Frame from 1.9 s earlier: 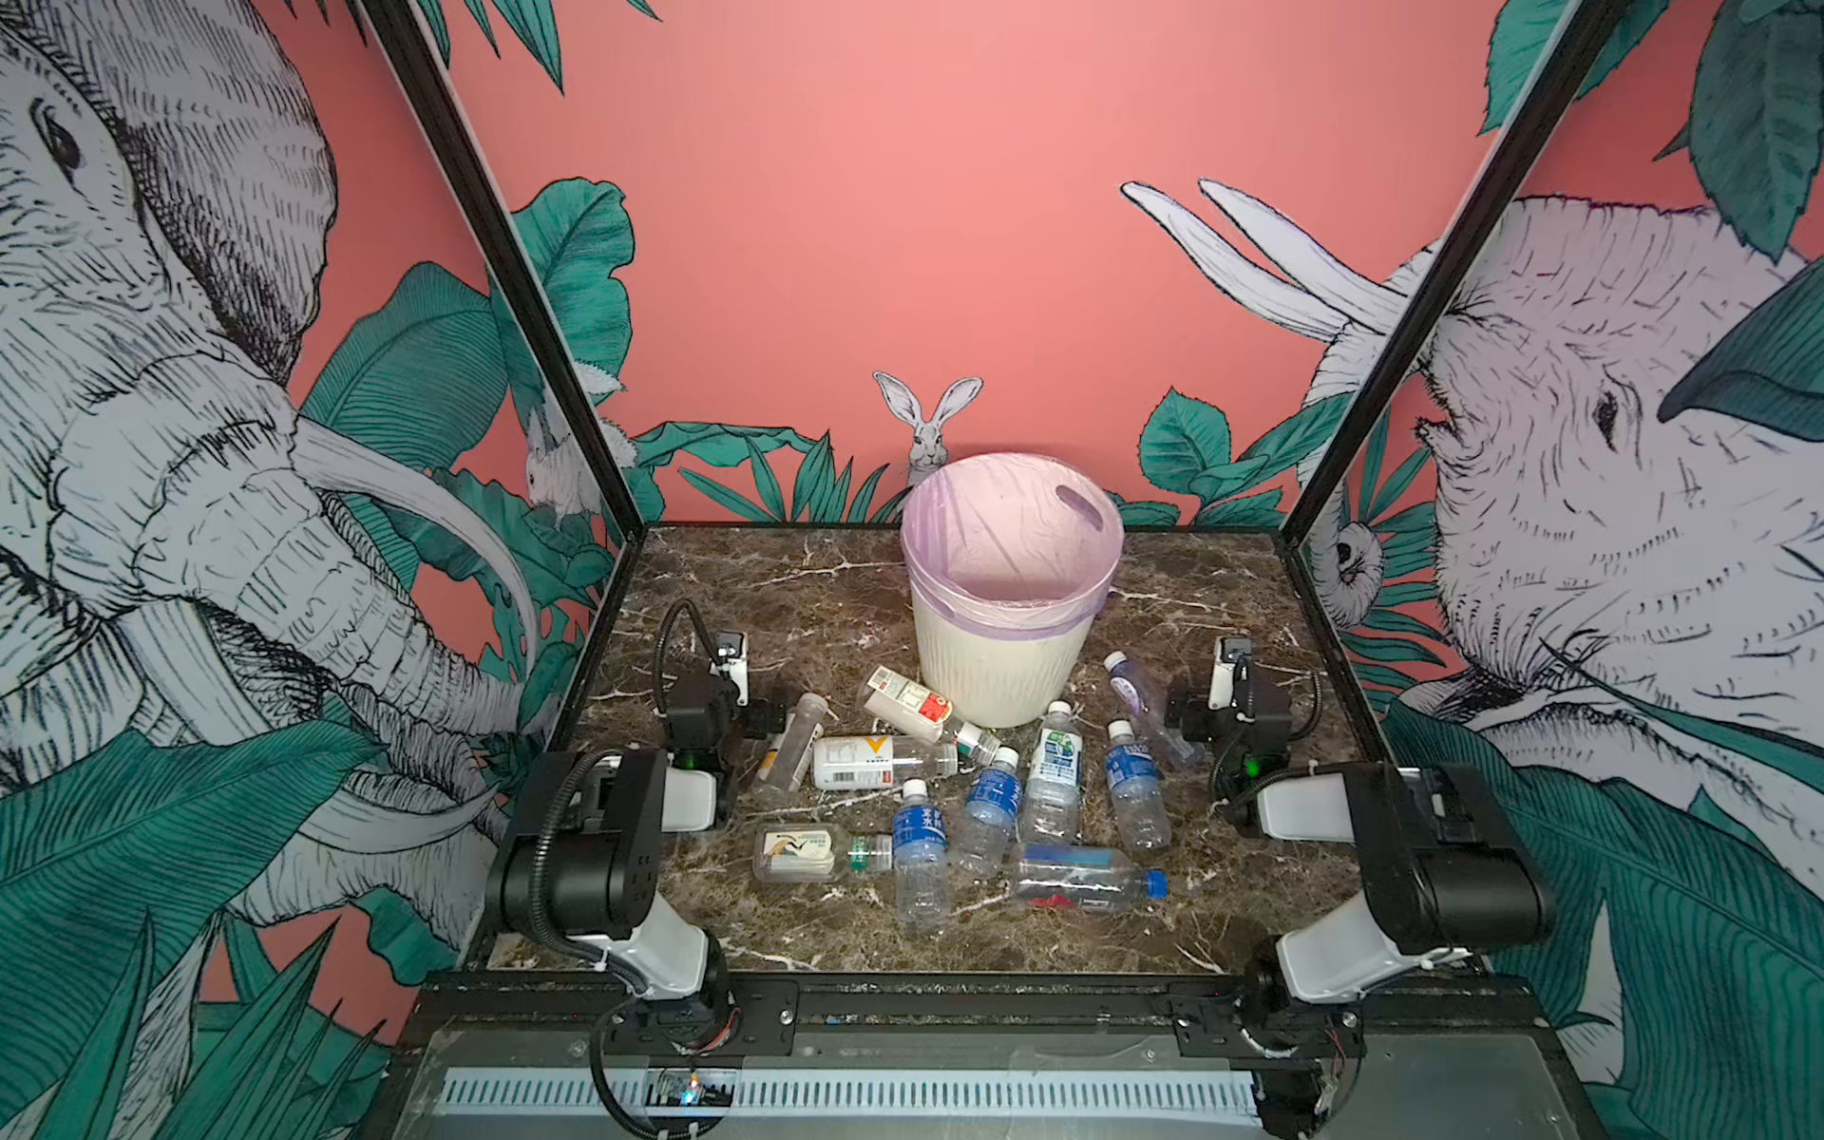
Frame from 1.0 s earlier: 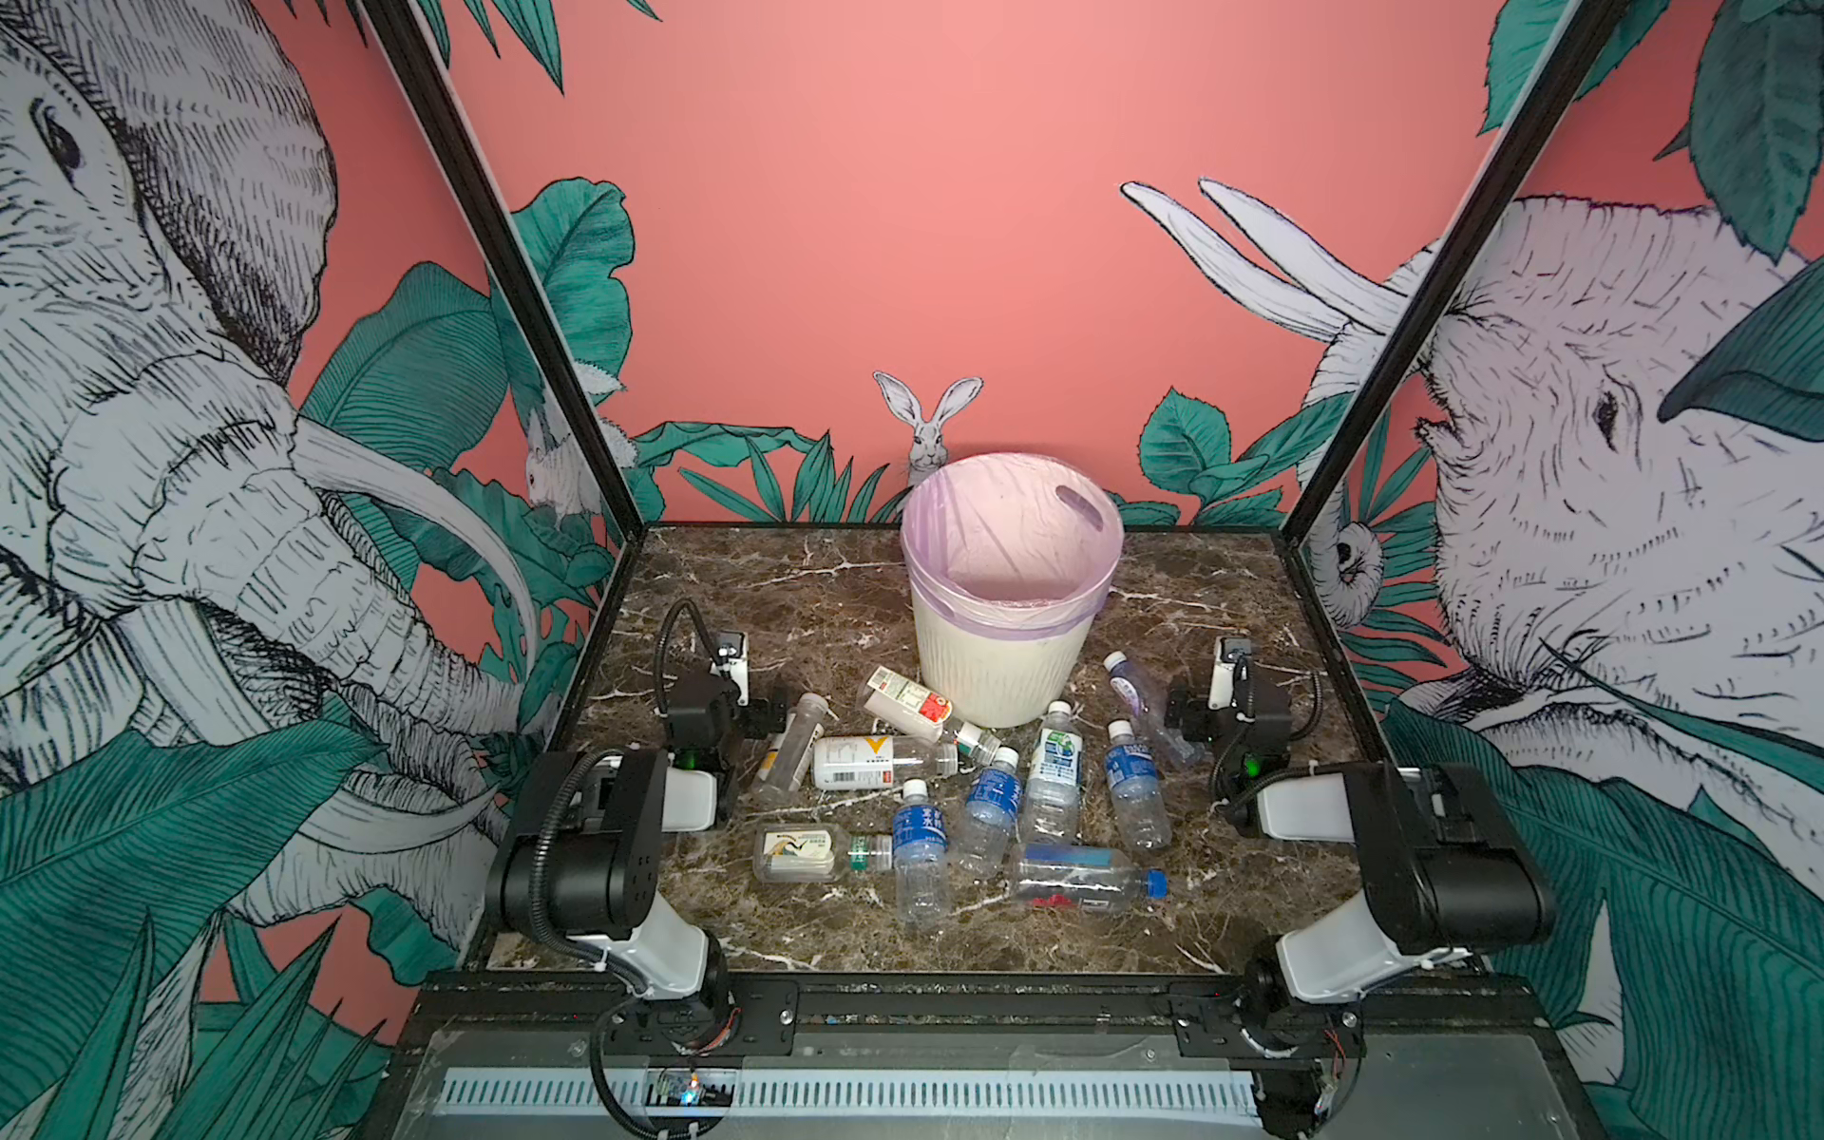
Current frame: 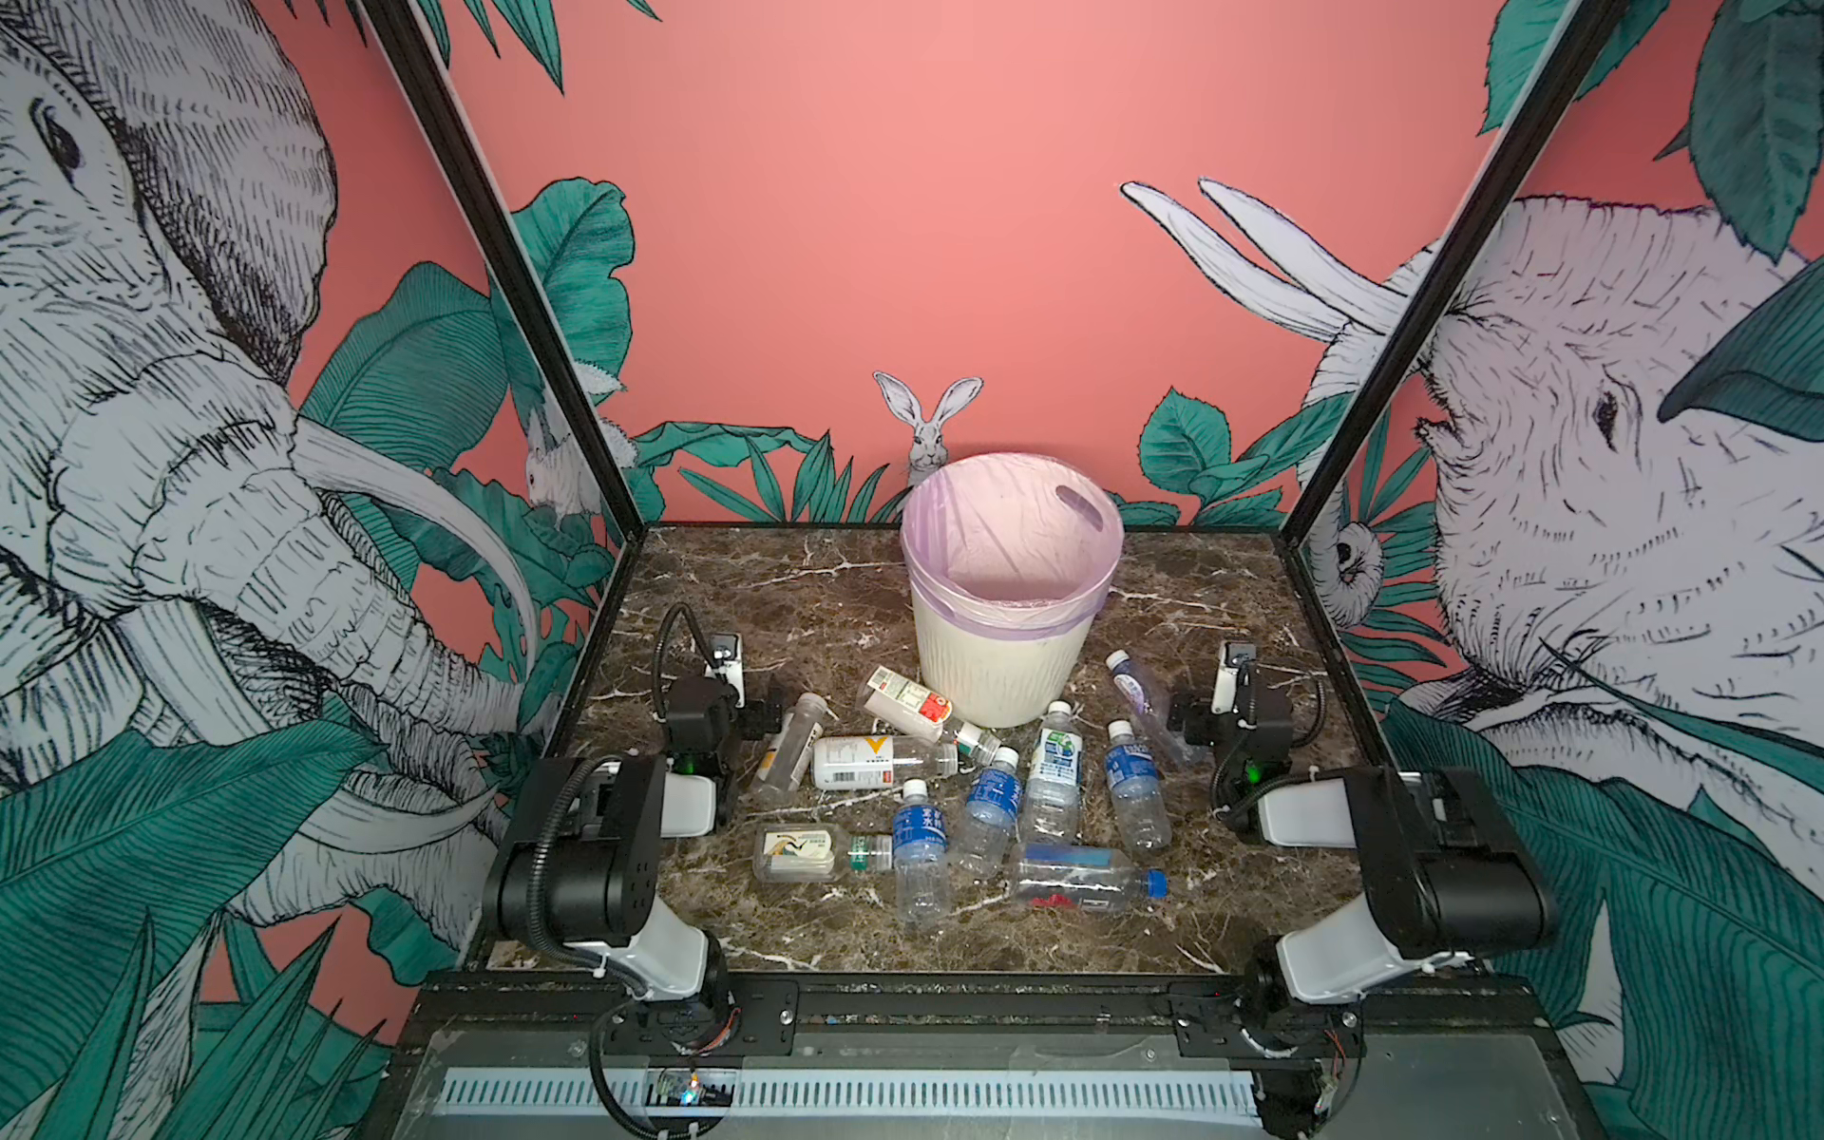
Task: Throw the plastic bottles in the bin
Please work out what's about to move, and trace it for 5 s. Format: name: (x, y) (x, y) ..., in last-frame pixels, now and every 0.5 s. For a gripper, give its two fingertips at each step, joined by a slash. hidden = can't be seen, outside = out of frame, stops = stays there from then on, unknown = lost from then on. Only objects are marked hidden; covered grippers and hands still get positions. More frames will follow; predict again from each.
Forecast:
clear bottle with yellow label: (789, 747) (787, 744) (769, 742) (744, 745) (727, 747) (730, 747) (755, 735) (767, 738) (767, 736) (767, 724) (771, 701)
robot's left gripper: (704, 675)/(771, 678) (689, 659)/(761, 656) (729, 656)/(800, 656) (728, 689)/(796, 684) (707, 691)/(772, 676) (710, 716)/(774, 701) (725, 739)/(790, 724) (748, 747)/(803, 738) (756, 753)/(798, 746) (756, 742)/(793, 735) (766, 722)/(802, 720)
robot's right gripper: (1179, 680)/(1247, 685) (1226, 634)/(1300, 650) (1227, 648)/(1299, 678) (1188, 668)/(1258, 690) (1172, 675)/(1241, 695) (1166, 678)/(1235, 696) (1164, 677)/(1233, 697) (1155, 691)/(1224, 709) (1152, 703)/(1215, 717) (1153, 720)/(1216, 732) (1145, 719)/(1211, 726)

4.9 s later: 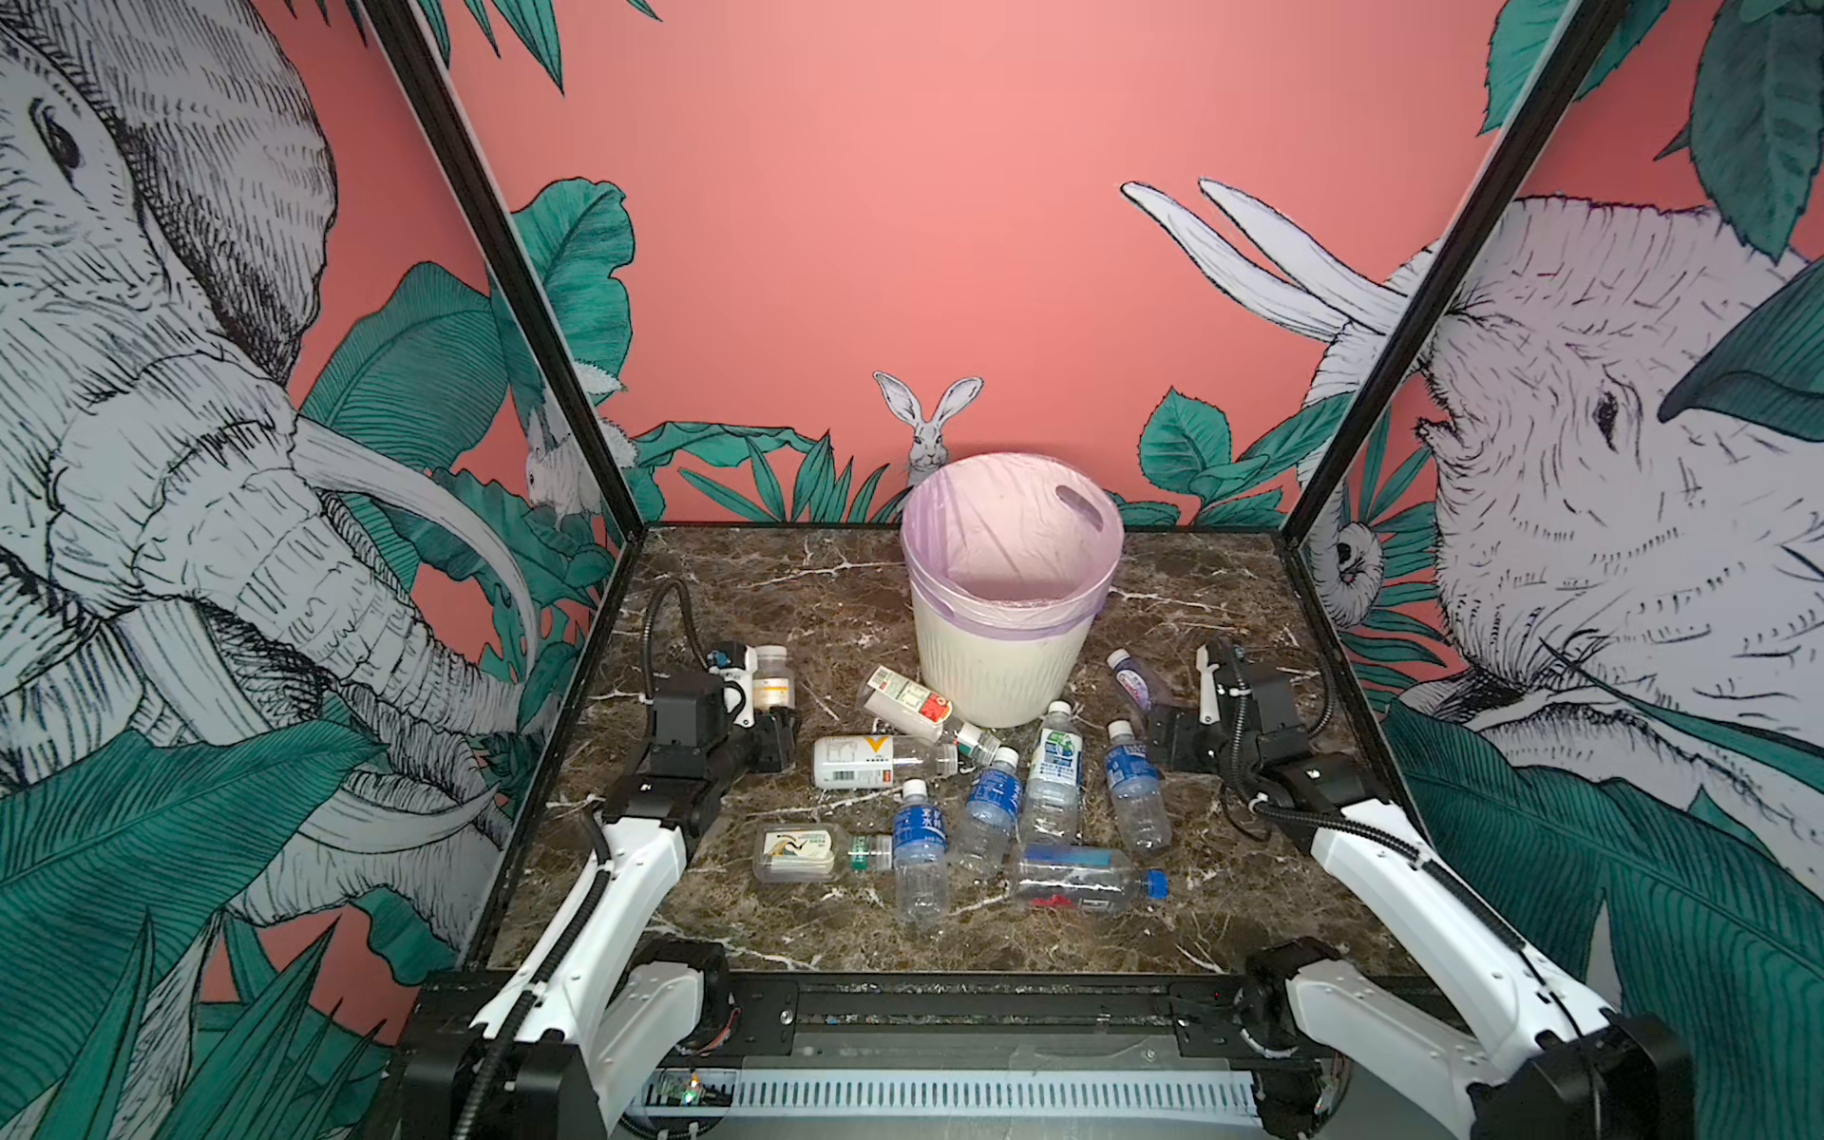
clear bottle with yellow label: (770, 701) (785, 688) (875, 536) hidden hidden hidden hidden hidden hidden hidden hidden
robot's left gripper: (763, 720)/(800, 717) (779, 702)/(813, 708) (890, 511)/(927, 533) (938, 428)/(1000, 450) (858, 484)/(927, 512) (812, 632)/(881, 660) (824, 709)/(885, 725) (828, 735)/(886, 750) (827, 748)/(885, 763) stops
robot's right gripper: (1145, 719)/(1211, 726) (1142, 718)/(1207, 724) (1142, 707)/(1207, 713) (1144, 691)/(1215, 699) (1144, 702)/(1214, 708) (1113, 742)/(1181, 739) (1053, 832)/(1113, 796) (1044, 893)/(1095, 841) (1044, 903)/(1090, 847) (1043, 913)/(1081, 862) (1041, 928)/(1073, 881)

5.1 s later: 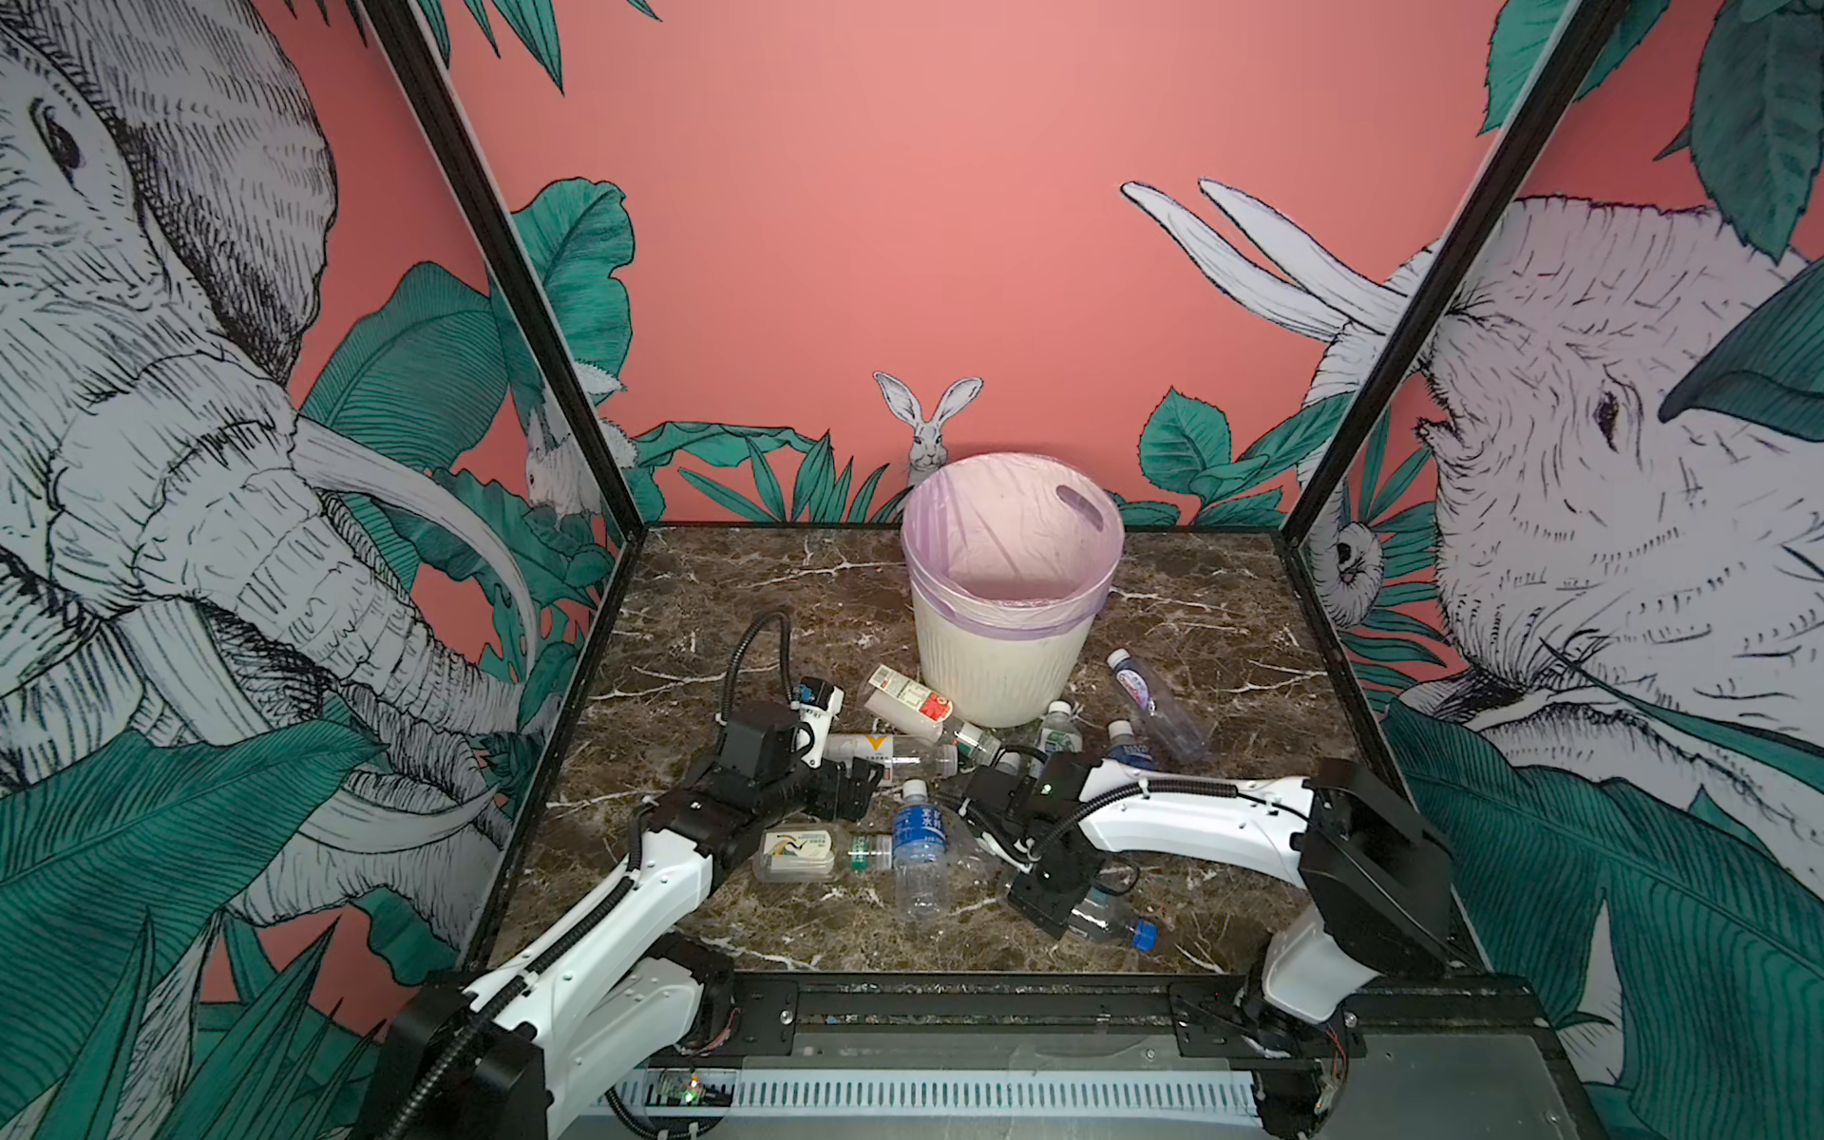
square bottle with blue cap: (1083, 909) (1086, 903) (1142, 847) (1215, 703) (1111, 426) (1002, 594) stops
robot's left gripper: (823, 755)/(881, 770) (823, 755)/(881, 770) (825, 752)/(883, 767) (822, 748)/(881, 762) (823, 748)/(881, 761) (813, 741)/(876, 755) (810, 745)/(873, 758) (814, 751)/(876, 766) (814, 754)/(876, 771) (824, 756)/(889, 781) (851, 758)/(917, 792)
robot's right gripper: (1043, 927)/(1071, 884) (1048, 907)/(1069, 872) (1076, 817)/(1108, 790) (1155, 725)/(1196, 709) (1062, 412)/(1149, 405) (1057, 459)/(1141, 449) (1094, 588)/(1174, 576) (1108, 664)/(1185, 653) (1109, 711)/(1184, 703) (1118, 739)/(1192, 736) (1128, 749)/(1199, 751)

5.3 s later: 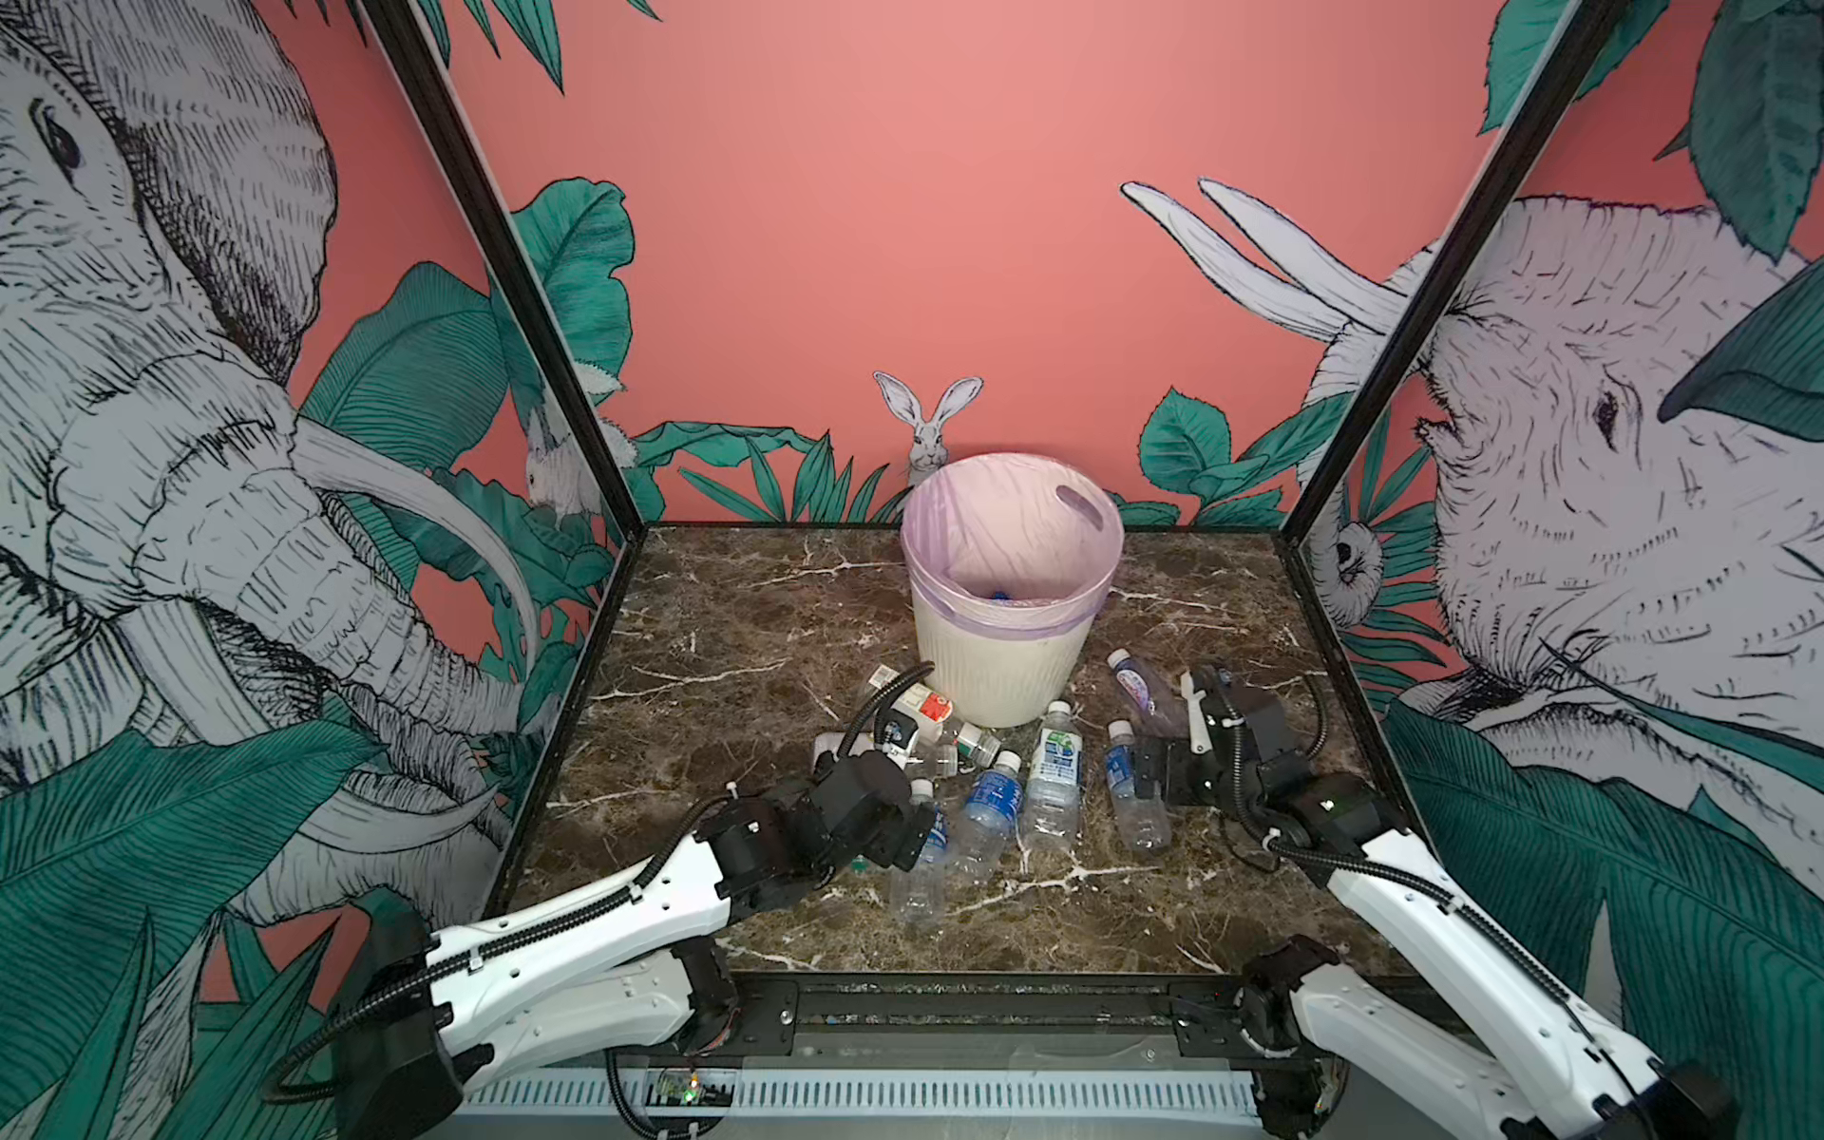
robot's left gripper: (861, 770)/(927, 807) (870, 782)/(938, 819) (860, 792)/(930, 824) (859, 800)/(929, 831) (874, 835)/(942, 866) (875, 876)/(944, 903) (887, 879)/(955, 902) (879, 873)/(947, 895) (893, 864)/(955, 888) (898, 868)/(949, 888) (900, 861)/(940, 878)

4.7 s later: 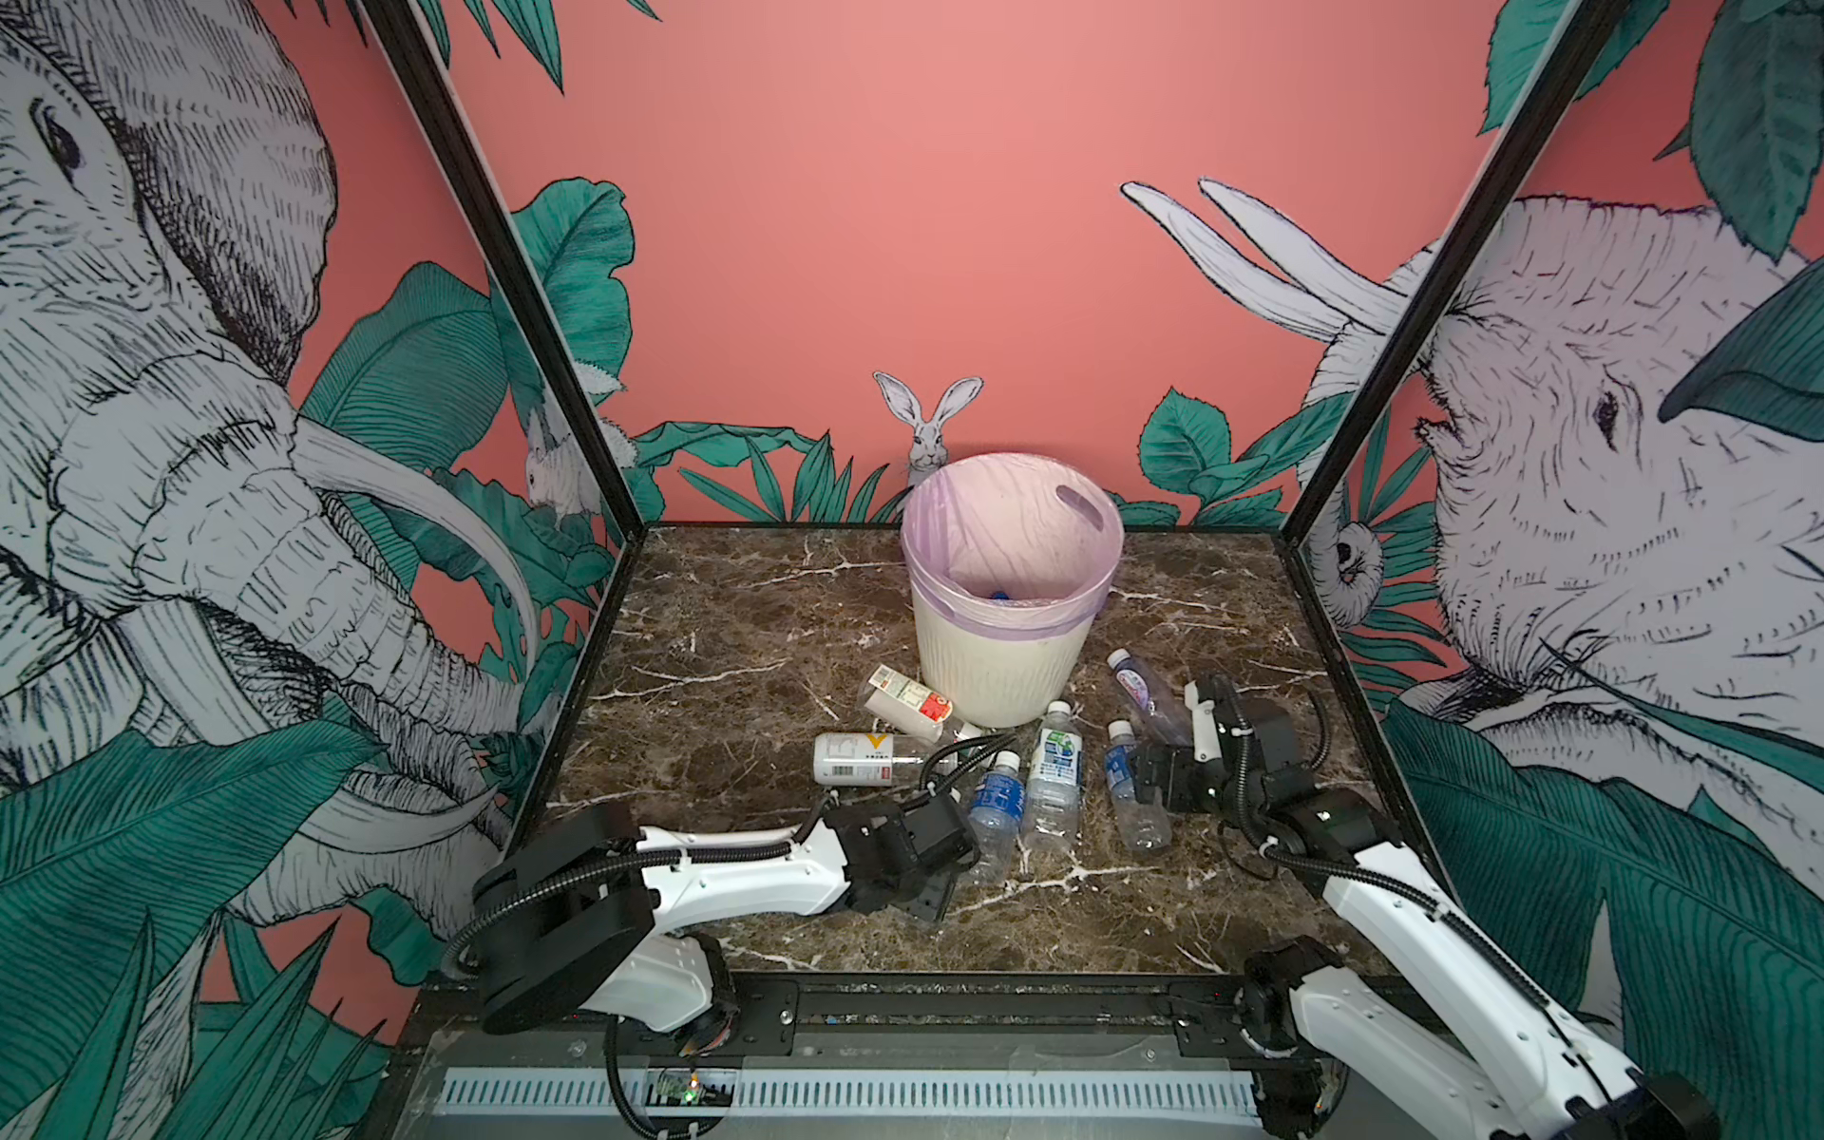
blue-label bottle with white cap: (935, 858) (932, 844) (923, 816) (899, 789) (875, 777) (944, 593) (1014, 587) hidden hidden hidden hidden
robot's left gripper: (900, 867)/(945, 885) (904, 850)/(944, 866) (906, 826)/(944, 842) (876, 801)/(914, 819) (858, 784)/(898, 807) (911, 612)/(958, 642) (966, 459)/(1039, 489) (888, 485)/(969, 522) (822, 553)/(906, 588) (802, 620)/(882, 649) (794, 682)/(870, 704)

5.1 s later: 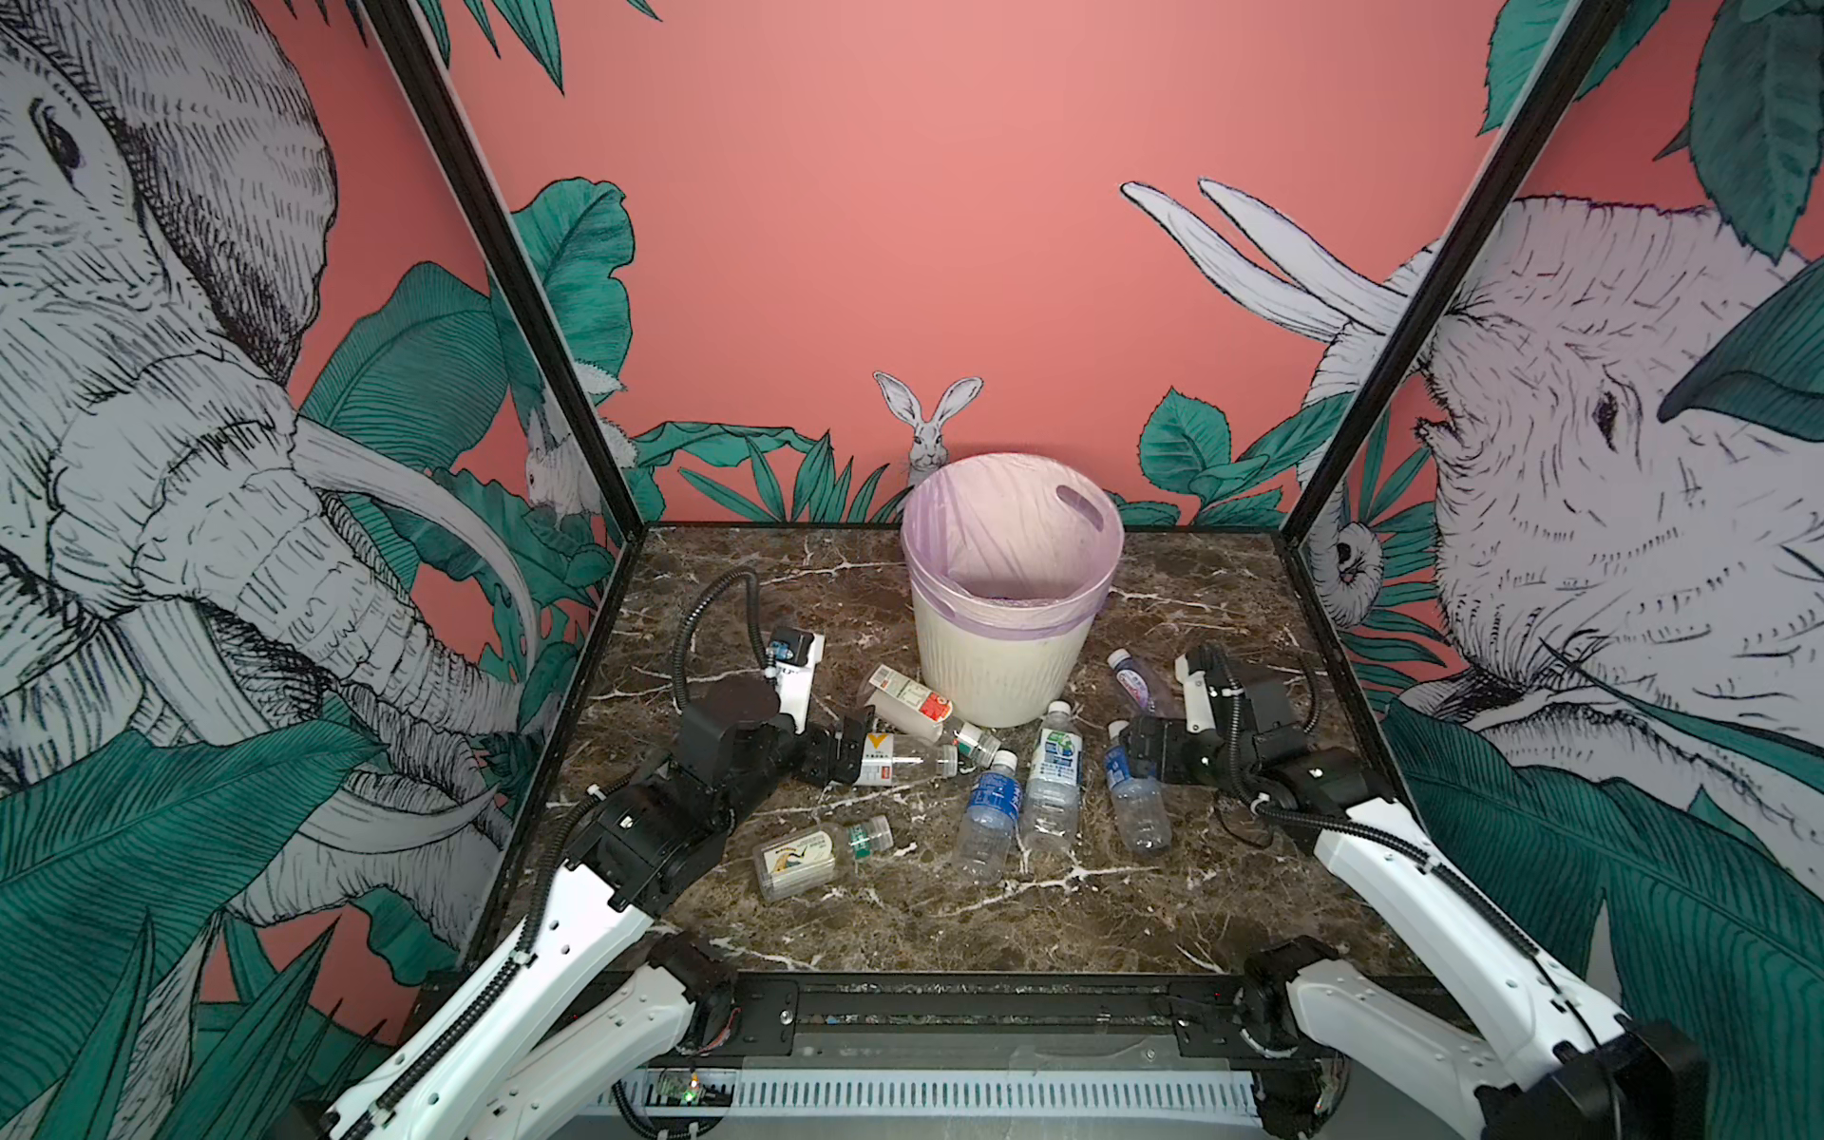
blue-label bottle with white cap: (1134, 789) (1134, 789) (1134, 789) (1134, 789) (1129, 787) (1125, 779) (1135, 767) (1152, 740) (1136, 655) (985, 582) hidden
robot's left gripper: (794, 688)/(869, 709) (801, 720)/(872, 736) (814, 727)/(883, 741) (832, 740)/(896, 756) (847, 749)/(908, 765) stops
robot's right gripper: (1122, 736)/(1189, 742) (1121, 744)/(1187, 750) (1102, 766)/(1164, 768) (1096, 778)/(1152, 778) (1093, 787)/(1144, 785) (1098, 787)/(1133, 784) (1112, 775)/(1146, 772) (1125, 758)/(1156, 754) (1126, 635)/(1157, 629) (1010, 459)/(1081, 458) (1089, 539)/(1167, 534)

